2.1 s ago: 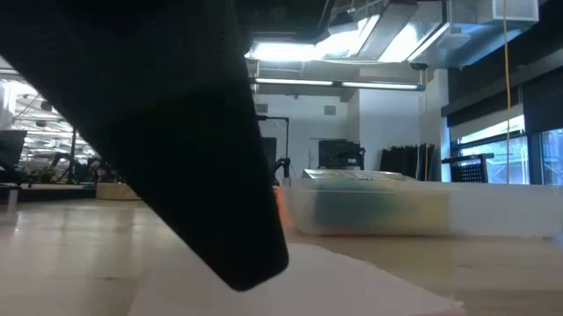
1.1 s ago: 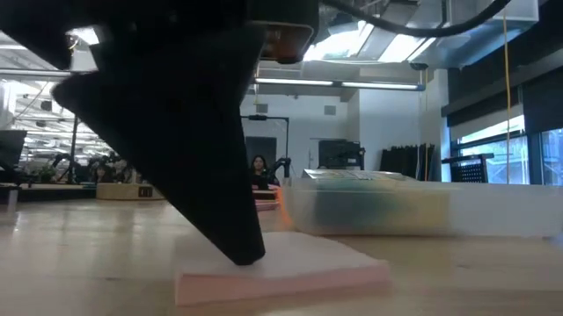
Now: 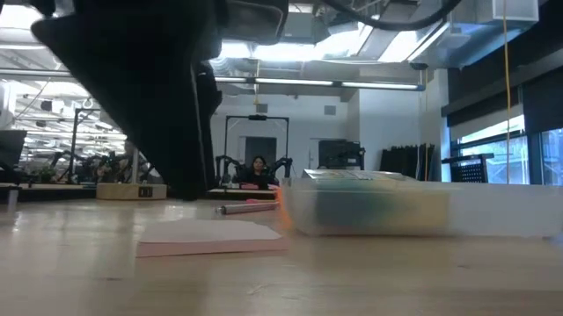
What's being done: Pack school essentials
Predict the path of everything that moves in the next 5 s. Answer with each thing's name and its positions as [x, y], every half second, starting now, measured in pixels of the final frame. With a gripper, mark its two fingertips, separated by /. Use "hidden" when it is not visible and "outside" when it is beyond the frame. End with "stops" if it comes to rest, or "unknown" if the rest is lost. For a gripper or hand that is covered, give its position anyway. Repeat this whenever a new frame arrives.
pink sticky note pad: [211, 238] [211, 238] [211, 238] [211, 238] [211, 238] [209, 238] [208, 238] [209, 237] [212, 230] [217, 223] [217, 180]
robot's left gripper: [210, 187]/[201, 195] [204, 188]/[189, 191] [206, 186]/[193, 189] [226, 192]/[238, 190] [214, 208]/[217, 207] [209, 223]/[204, 239] [210, 231]/[204, 252] [216, 229]/[207, 254] [219, 228]/[213, 252] [217, 230]/[216, 249] [216, 203]/[215, 208]
robot's right gripper: outside outside outside/[371, 1] outside stops

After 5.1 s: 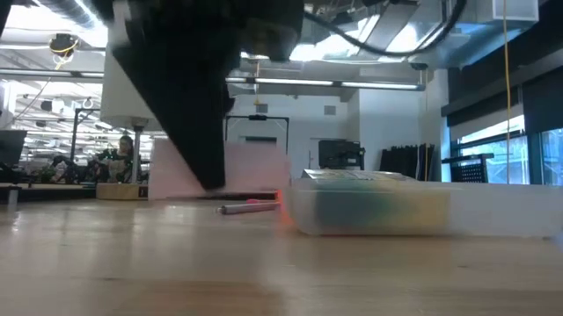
pink sticky note pad: [217, 170] [230, 104] [298, 72] [381, 59] [430, 56] [436, 65] [459, 102] [460, 131] [457, 147] [456, 155] [473, 220]
robot's left gripper: [216, 189]/[216, 188] [223, 128]/[223, 100] [284, 110]/[297, 83] [395, 62]/[421, 29] [417, 84]/[446, 62] [425, 80]/[456, 58] [446, 121]/[484, 107] [442, 149]/[479, 142] [439, 159]/[476, 155] [433, 161]/[479, 156] [426, 162]/[479, 158]

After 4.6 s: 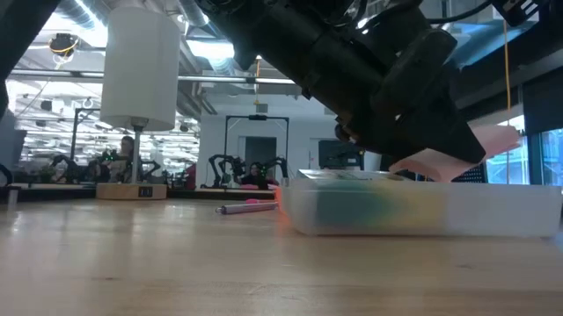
pink sticky note pad: [456, 156] [473, 220] stops
lavender pen: [255, 208] [255, 208] [255, 208] [255, 208] [255, 208] [255, 208] [255, 208] [255, 208] [257, 208] [265, 208] [238, 200]
robot's left gripper: [431, 160]/[479, 156] [429, 160]/[482, 155] [337, 113]/[375, 91] [237, 141]/[260, 138] [219, 191]/[245, 195] [219, 202]/[246, 208] [221, 202]/[246, 209] [221, 216]/[241, 224] [225, 219]/[236, 224] [227, 221]/[231, 223] [209, 221]/[212, 222]

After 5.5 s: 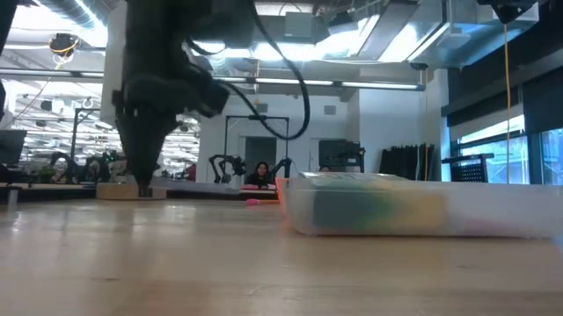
robot's left gripper: [143, 185]/[144, 186] [202, 129]/[203, 127] [285, 93]/[285, 93] [293, 126]/[293, 126] [272, 117]/[272, 117] [255, 132]/[256, 132] [248, 140]/[253, 139] [250, 167]/[256, 166] [252, 189]/[257, 189] [250, 196]/[255, 197] [250, 202]/[255, 204]
robot's right gripper: outside outside outside outside outside outside outside outside stops

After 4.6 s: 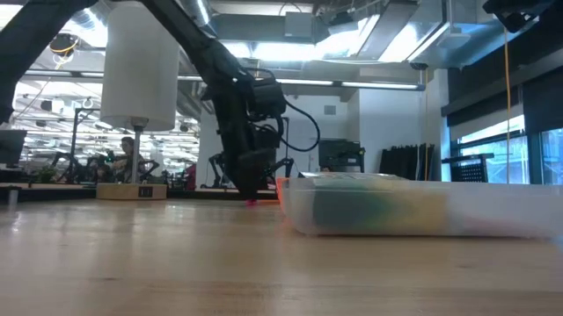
orange pencil with pink eraser: [281, 202] [281, 202] [282, 193] [291, 169] [324, 122] [369, 103] [377, 147] [382, 174] hidden hidden hidden
translucent pencil box with orange lid: [421, 208] [421, 208] [421, 208] [421, 208] [421, 208] [421, 208] [421, 208] [418, 208] [412, 208] stops
robot's left gripper: [248, 198]/[254, 200] [250, 202]/[253, 204] [245, 202]/[246, 202] [256, 172]/[256, 172] [270, 132]/[270, 132] [305, 126]/[305, 126] [301, 184]/[301, 184] [302, 191]/[302, 191] [300, 191]/[300, 192] [303, 129]/[300, 125] [315, 155]/[311, 153]
robot's right gripper: outside/[493, 2] outside/[493, 0] outside/[493, 0] outside/[494, 0] outside/[494, 0] outside outside outside outside outside [434, 76]/[433, 80]

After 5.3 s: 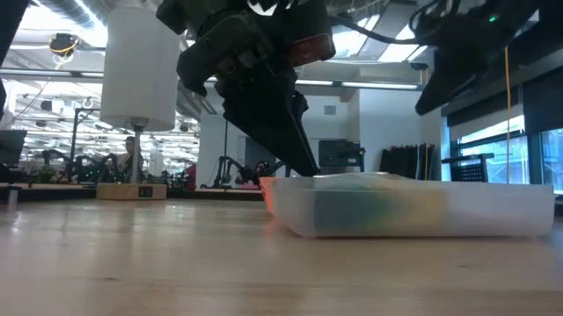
pink sticky note pad: [466, 221] [466, 221] [457, 220] [451, 219] [445, 219] [433, 219] [433, 219] [433, 219] [432, 219] [427, 219] [410, 218]
translucent pencil box with orange lid: [408, 208] [408, 208] [403, 205] [397, 198] [390, 180] [378, 174] [377, 164] [382, 190] [381, 192] [376, 193] [362, 192]
robot's left gripper: [312, 176]/[308, 175] [311, 177]/[308, 177] [305, 182]/[301, 183] [302, 185]/[299, 185] [304, 185]/[301, 186] [305, 154]/[303, 153] [296, 96]/[294, 91] [272, 27]/[269, 19] [288, 133]/[286, 132] [285, 164]/[284, 164] [269, 101]/[269, 101]
robot's right gripper: [419, 107]/[421, 110] [410, 166]/[416, 169] [399, 207]/[405, 209] [384, 189]/[388, 193] [390, 162]/[391, 170] [390, 137]/[389, 145] [399, 124]/[396, 134] [411, 103]/[402, 113] [418, 154]/[410, 159] [414, 165]/[406, 169] [396, 99]/[396, 99]

